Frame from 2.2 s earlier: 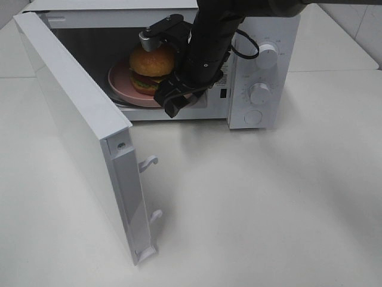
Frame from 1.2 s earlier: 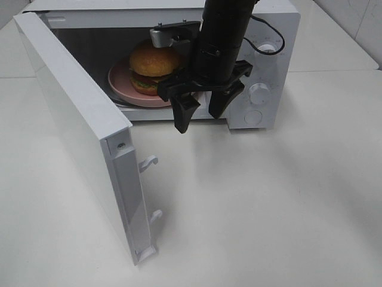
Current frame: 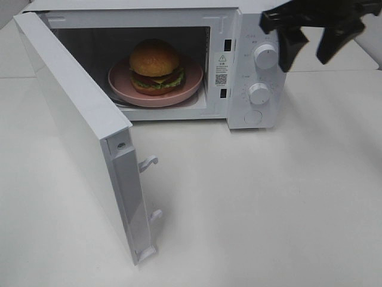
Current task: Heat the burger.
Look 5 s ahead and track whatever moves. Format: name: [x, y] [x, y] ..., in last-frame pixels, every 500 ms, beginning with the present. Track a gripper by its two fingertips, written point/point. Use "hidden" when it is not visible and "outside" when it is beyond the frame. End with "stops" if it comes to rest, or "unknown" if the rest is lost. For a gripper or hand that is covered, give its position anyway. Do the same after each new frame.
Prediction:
white microwave door: [82, 127] [82, 127] [82, 127] [82, 127] [82, 127] [82, 127] [82, 127] [82, 127] [83, 127] [83, 127] [125, 97]
left gripper: outside outside outside outside outside outside outside outside outside [35, 91]/[50, 104] [59, 78]/[73, 84]

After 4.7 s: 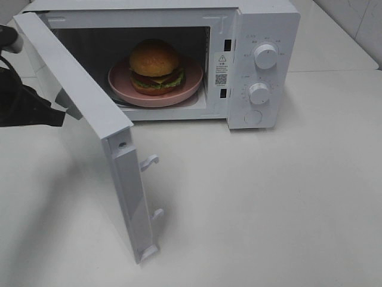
white microwave door: [84, 127] [138, 86] [136, 79] [135, 74] stops
left gripper: [35, 91]/[50, 104] [79, 73]/[93, 78] [141, 71]/[156, 79] [183, 73]/[199, 81] [188, 74]/[207, 81] [145, 72]/[159, 74] [97, 77]/[102, 77] outside outside outside outside

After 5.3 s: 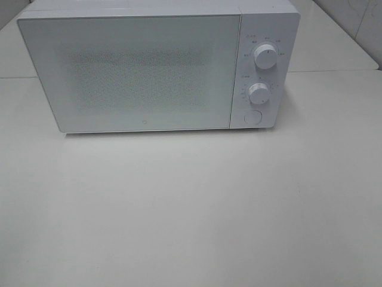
right gripper: outside outside outside outside [360, 44]/[377, 42] [333, 51]/[355, 48] [298, 59]/[322, 57] [269, 72]/[299, 69] [261, 89]/[292, 85] [252, 89]/[283, 87] [248, 90]/[279, 88]

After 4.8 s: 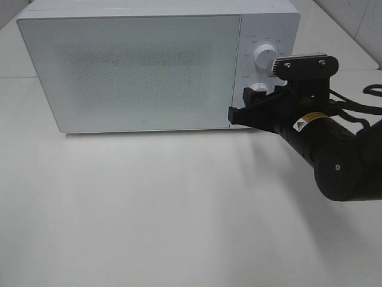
right gripper: [247, 90]/[278, 88] [249, 91]/[280, 88] [246, 94]/[277, 91] [246, 91]/[277, 89] [245, 87]/[276, 86] [244, 82]/[275, 82] [244, 91]/[272, 90] [249, 90]/[269, 90] [251, 87]/[268, 94] [259, 84]/[258, 103] [260, 84]/[258, 103]

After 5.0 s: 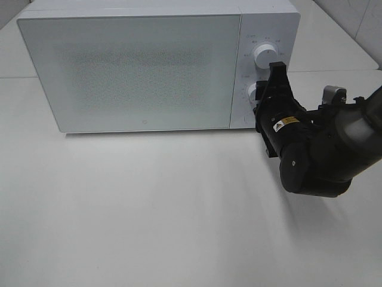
right gripper: [260, 84]/[258, 103] [257, 77]/[255, 111] [241, 86]/[257, 111] [214, 96]/[244, 99] [215, 148]/[244, 136] [229, 172]/[249, 171] [309, 154]/[341, 151] outside outside outside outside

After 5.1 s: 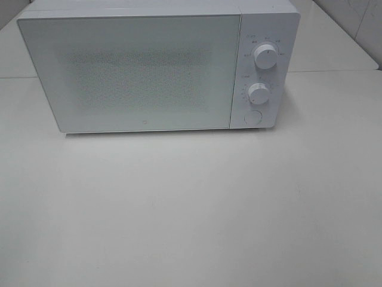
right gripper: outside outside outside outside outside outside [376, 37]/[381, 37] [351, 44]/[356, 43] [301, 63]/[307, 62] [260, 95]/[265, 94] [260, 111]/[265, 112]

